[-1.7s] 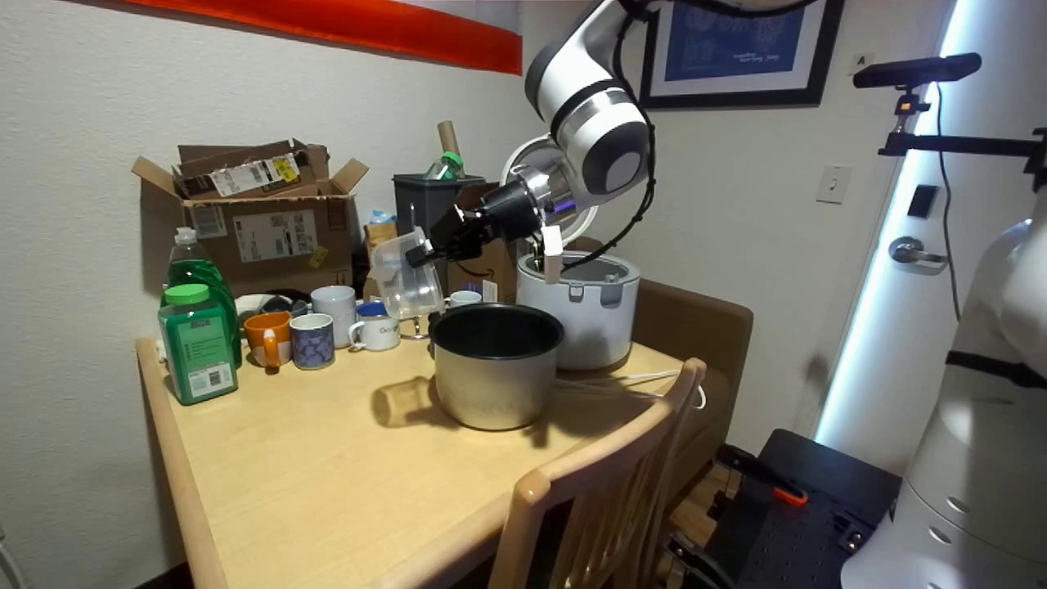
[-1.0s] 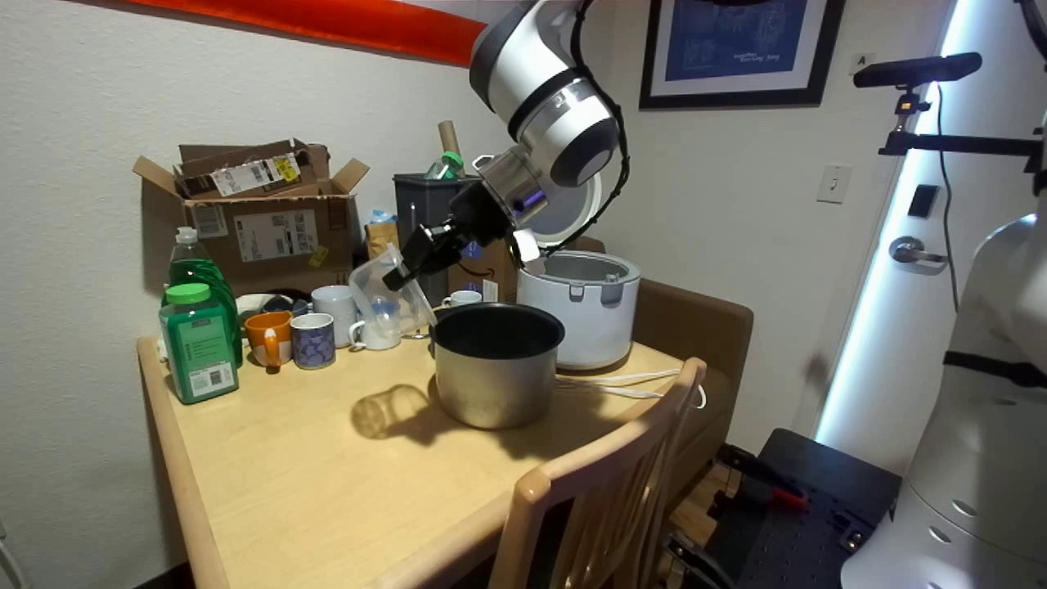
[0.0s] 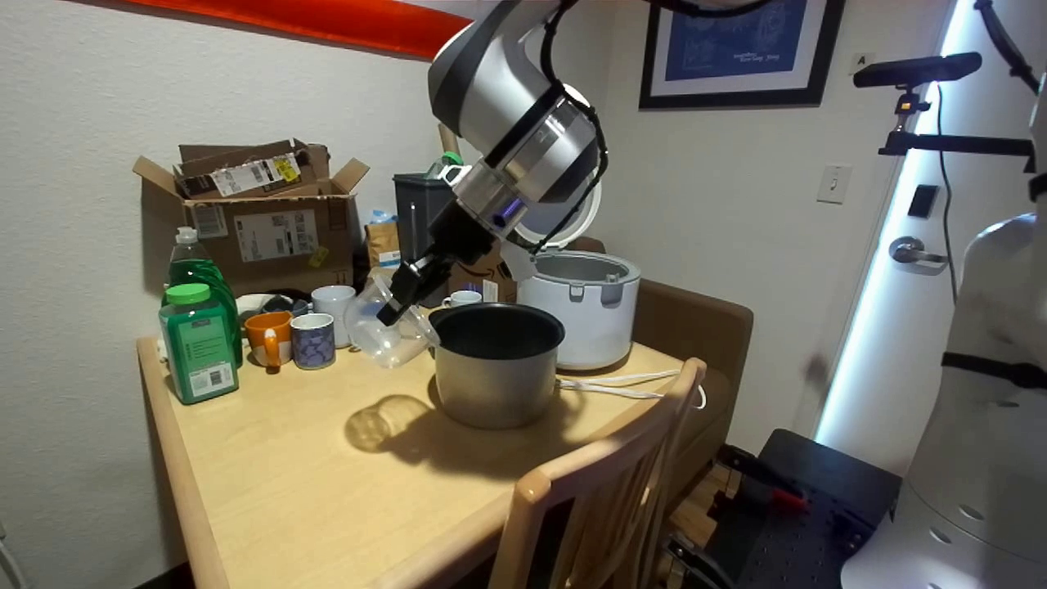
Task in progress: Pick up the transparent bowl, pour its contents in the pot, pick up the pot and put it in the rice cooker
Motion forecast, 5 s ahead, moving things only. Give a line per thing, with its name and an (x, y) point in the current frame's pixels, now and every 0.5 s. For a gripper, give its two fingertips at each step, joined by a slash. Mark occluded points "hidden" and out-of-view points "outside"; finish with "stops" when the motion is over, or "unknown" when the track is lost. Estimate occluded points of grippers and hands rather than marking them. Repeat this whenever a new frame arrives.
transparent plastic bowl: (391, 322) (386, 347) (380, 371) (384, 389) (390, 406) stops
gripper: (389, 321)/(387, 321) (381, 350)/(379, 351) (373, 374)/(372, 376) (369, 404)/(367, 406) (380, 417)/(378, 420) (382, 426)/(379, 430) (384, 409)/(369, 436) (373, 365)/(345, 399) (385, 315)/(350, 339) (421, 296)/(386, 314) (451, 302)/(416, 318)

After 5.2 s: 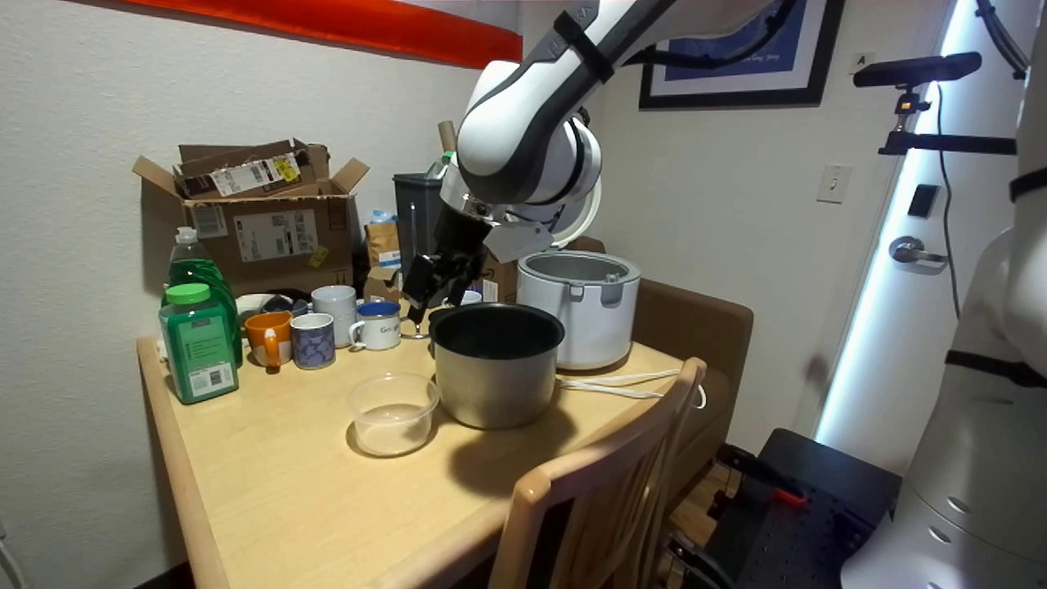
gripper: (452, 302)/(417, 318) (471, 304)/(441, 323) (482, 320)/(455, 342) (490, 331)/(468, 355) (480, 347)/(459, 370) (471, 362)/(463, 371) (469, 367)/(467, 369) (472, 364)/(464, 373) (480, 358)/(458, 380) (479, 370)/(460, 388) (472, 379)/(468, 383)

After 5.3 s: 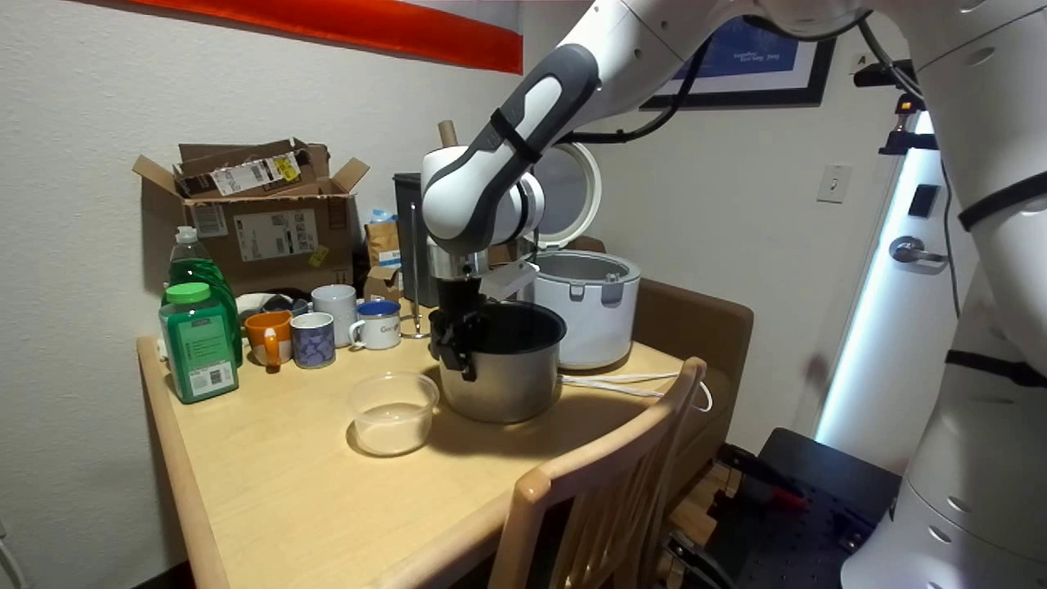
silver pot with black interior: (501, 362) (499, 362) (491, 349) (487, 339) (484, 352) (485, 354) (486, 355) (485, 355) (481, 353) stops
gripper: (471, 380)/(469, 382) (471, 380)/(469, 382) (465, 370)/(463, 372) (461, 359)/(459, 361) (460, 372)/(458, 374) (457, 366)/(451, 373) (459, 342)/(439, 361) (457, 338)/(437, 356) (448, 348)/(443, 353) (449, 349)/(445, 353) (457, 344)/(443, 357)

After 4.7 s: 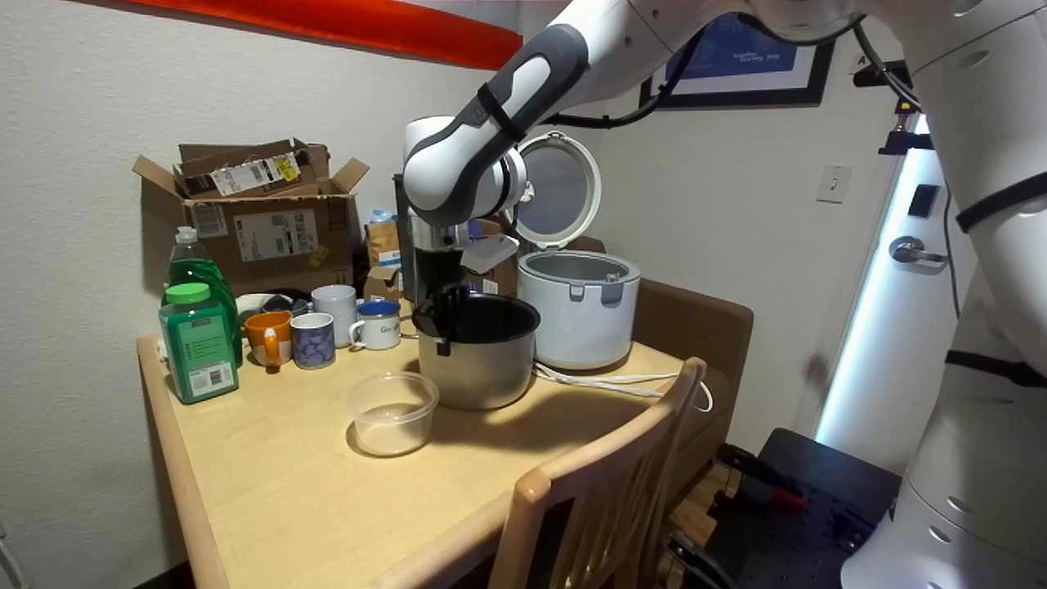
silver pot with black interior: (476, 350) (476, 350) (476, 350) (476, 350) (480, 353) (483, 353) (481, 348) (477, 333) (474, 316) (473, 295) (469, 269)
gripper: (451, 348)/(444, 354) (462, 341)/(443, 360) (468, 344)/(445, 366) (465, 356)/(451, 369) (459, 363)/(457, 365) (459, 363)/(457, 365) (456, 357)/(454, 359) (452, 348)/(450, 350) (452, 324)/(450, 326) (456, 301)/(454, 303) (452, 273)/(451, 275)

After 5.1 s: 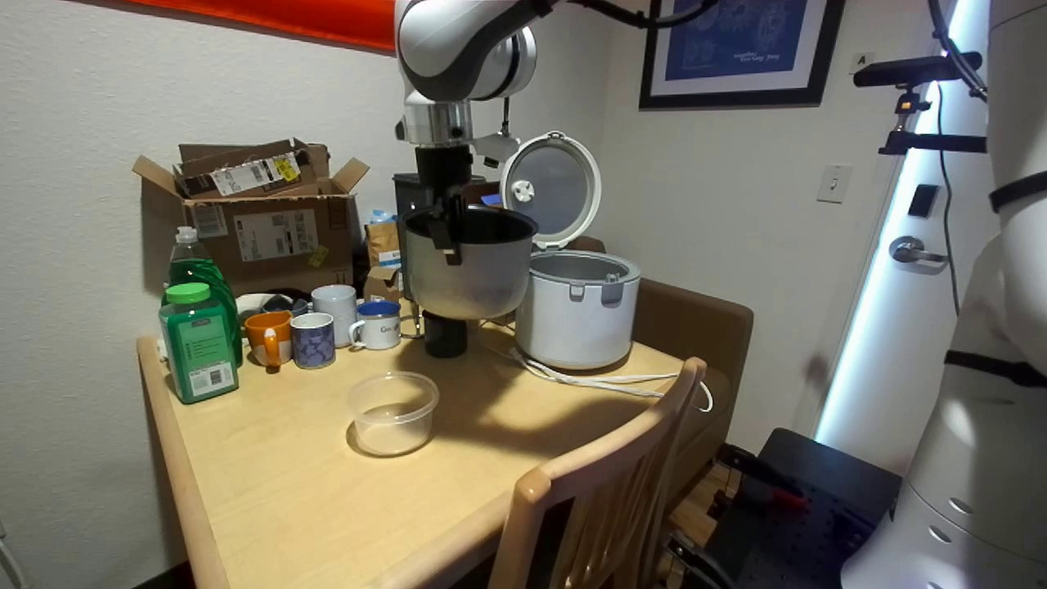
silver pot with black interior: (468, 262) (477, 231) (486, 230) (495, 230) (504, 231) (512, 232) (530, 224) (544, 223) (556, 223) (564, 226) (572, 228)
gripper: (455, 265)/(453, 266) (470, 231)/(469, 232) (492, 214)/(492, 215) (498, 212)/(498, 214) (501, 229)/(501, 230) (507, 229)/(507, 231) (522, 220)/(521, 221) (534, 218)/(533, 219) (543, 217)/(542, 218) (548, 218)/(547, 219) (555, 221)/(553, 221)

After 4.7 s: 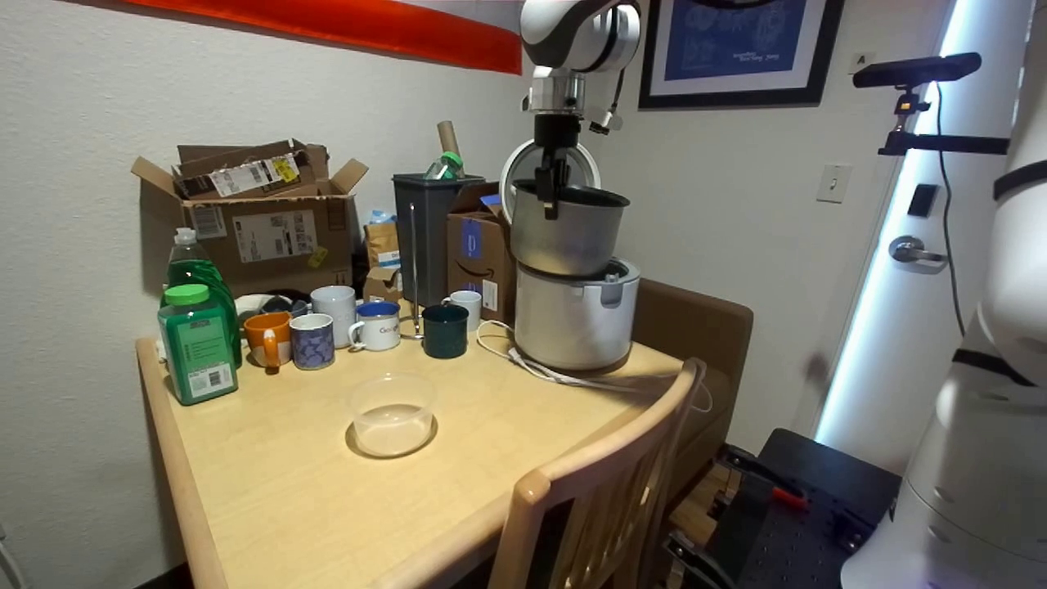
silver pot with black interior: (568, 227) (575, 229) (583, 231) (587, 232) (587, 236) (584, 242) (581, 249) (579, 256) (578, 263) (576, 272) (575, 278)
gripper: (552, 219)/(551, 220) (557, 221)/(556, 221) (563, 220)/(562, 221) (565, 223)/(564, 223) (565, 226)/(563, 226) (563, 231)/(561, 232) (559, 238)/(558, 239) (559, 246)/(557, 246) (556, 254)/(554, 254) (554, 264)/(553, 264) (553, 271)/(552, 272)

